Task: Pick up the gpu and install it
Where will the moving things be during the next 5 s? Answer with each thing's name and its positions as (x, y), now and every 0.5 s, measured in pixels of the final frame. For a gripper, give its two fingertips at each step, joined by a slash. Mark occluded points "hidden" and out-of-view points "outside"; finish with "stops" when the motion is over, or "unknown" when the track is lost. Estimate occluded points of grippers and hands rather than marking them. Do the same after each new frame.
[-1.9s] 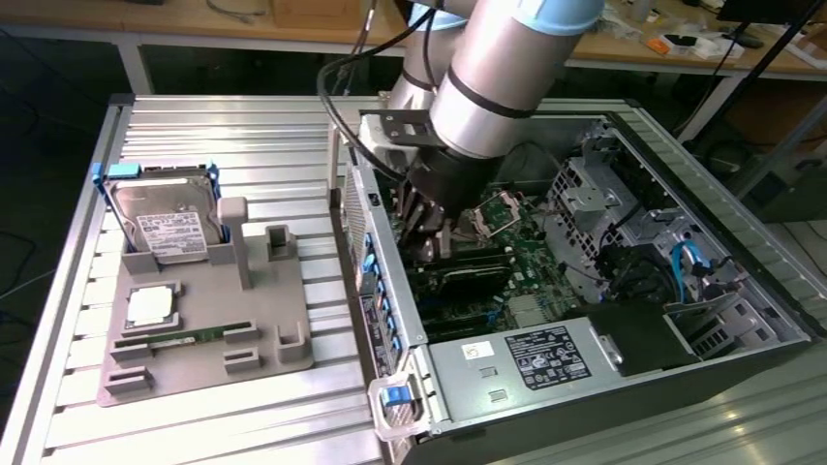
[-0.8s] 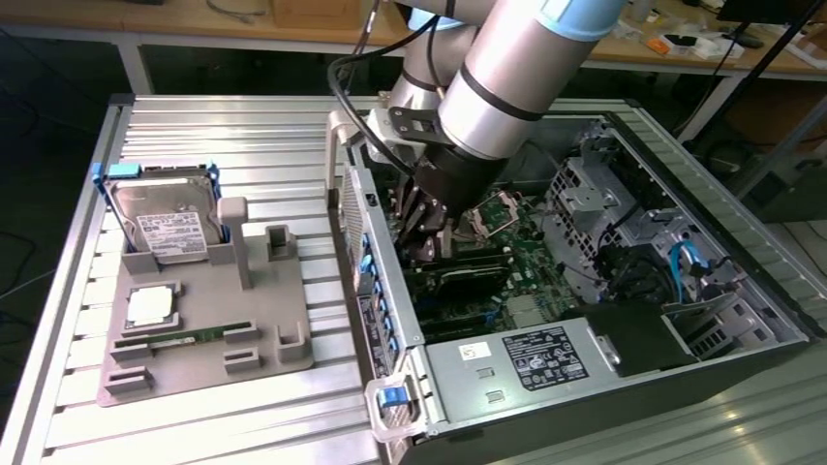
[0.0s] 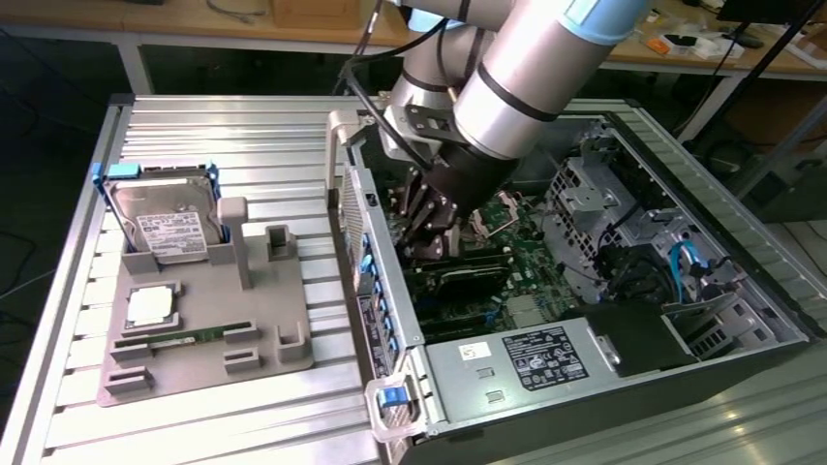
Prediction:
gripper: (401, 258)/(401, 259) (403, 263)/(403, 264) (406, 273)/(406, 273) stops

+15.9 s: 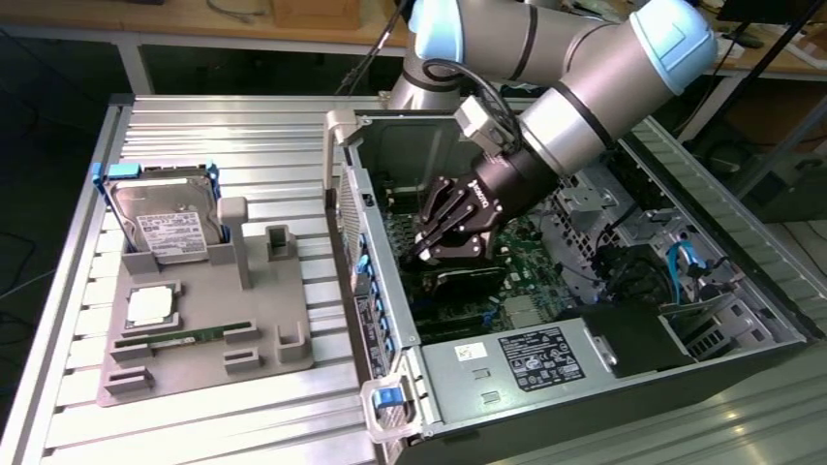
gripper: (406, 265)/(407, 265) (409, 262)/(409, 262) (410, 259)/(410, 260) (409, 255)/(410, 256) (410, 255)/(410, 255) (411, 255)/(412, 255) (415, 249)/(415, 249) (422, 247)/(422, 248) (423, 249)/(423, 249) (414, 251)/(414, 252) (410, 252)/(410, 253)

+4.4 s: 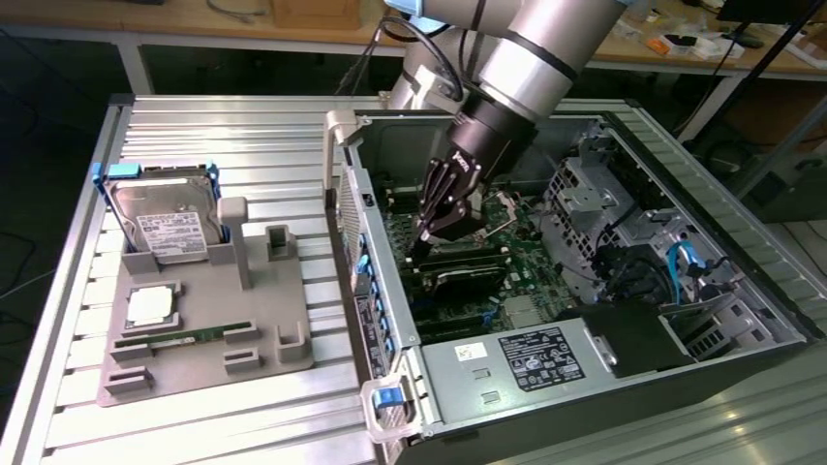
gripper: (416, 251)/(416, 251) (411, 252)/(411, 252) (406, 253)/(406, 253) (402, 253)/(402, 253) (397, 253)/(397, 253) (395, 253)/(395, 253) (391, 252)/(391, 253) (391, 253)/(391, 253) (394, 255)/(394, 256) (395, 255)/(395, 256) (397, 249)/(397, 249)

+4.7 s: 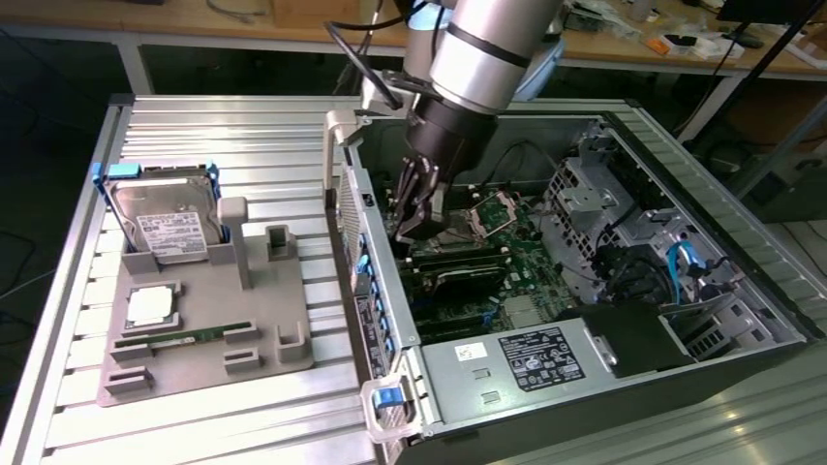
gripper: (396, 252)/(396, 253) (397, 249)/(397, 249) (397, 250)/(397, 251) (392, 252)/(392, 252) (393, 254)/(393, 255) (393, 255)/(393, 256) (394, 256)/(394, 257) (390, 261)/(390, 261) (393, 261)/(393, 261) (404, 261)/(404, 261) (411, 260)/(411, 260)

